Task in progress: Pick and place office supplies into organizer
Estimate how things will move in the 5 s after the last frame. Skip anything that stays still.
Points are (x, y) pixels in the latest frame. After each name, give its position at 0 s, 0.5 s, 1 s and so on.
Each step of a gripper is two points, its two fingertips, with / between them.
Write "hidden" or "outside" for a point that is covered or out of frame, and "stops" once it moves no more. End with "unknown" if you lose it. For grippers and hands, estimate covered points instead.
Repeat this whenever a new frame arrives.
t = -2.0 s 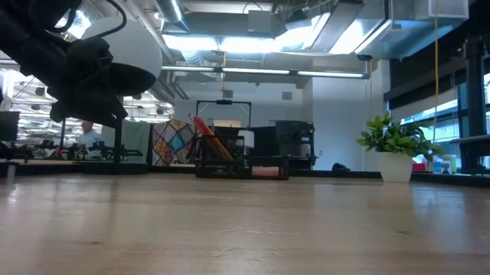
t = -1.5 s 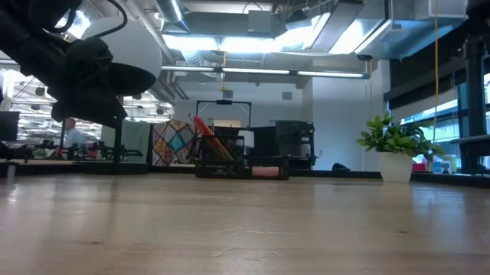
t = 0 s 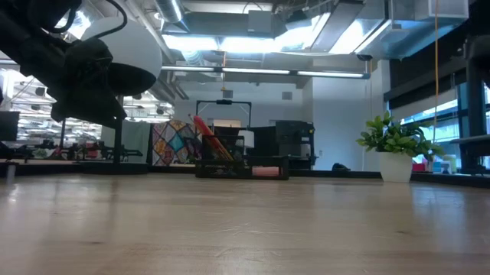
robot's left gripper: (120, 126)/(126, 119) (120, 126)/(126, 119) (120, 126)/(126, 119) (120, 126)/(126, 119) (120, 126)/(126, 119) (120, 126)/(126, 118) (122, 125)/(126, 119) (126, 118)/(131, 115) stops
robot's right gripper: outside outside outside outside outside outside (233, 58)/(236, 61) (222, 97)/(226, 98) (217, 123)/(221, 125) (219, 147)/(223, 148) (219, 149)/(224, 150)

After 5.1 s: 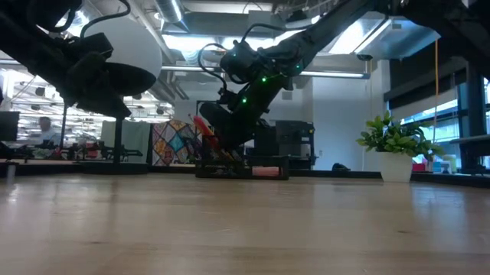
robot's left gripper: (127, 117)/(131, 115) (127, 117)/(131, 115) (127, 117)/(131, 115) (134, 97)/(138, 92) (137, 80)/(141, 75) (131, 61)/(135, 55) (107, 61)/(112, 55) (119, 81)/(123, 74) (111, 89)/(119, 85) stops
robot's right gripper: (218, 149)/(225, 150) (218, 149)/(225, 150) (217, 149)/(226, 150) (209, 94)/(217, 98) (268, 43)/(273, 52) (350, 41)/(349, 52) (374, 48)/(370, 59) (378, 54)/(374, 65) (375, 75)/(373, 84) stops

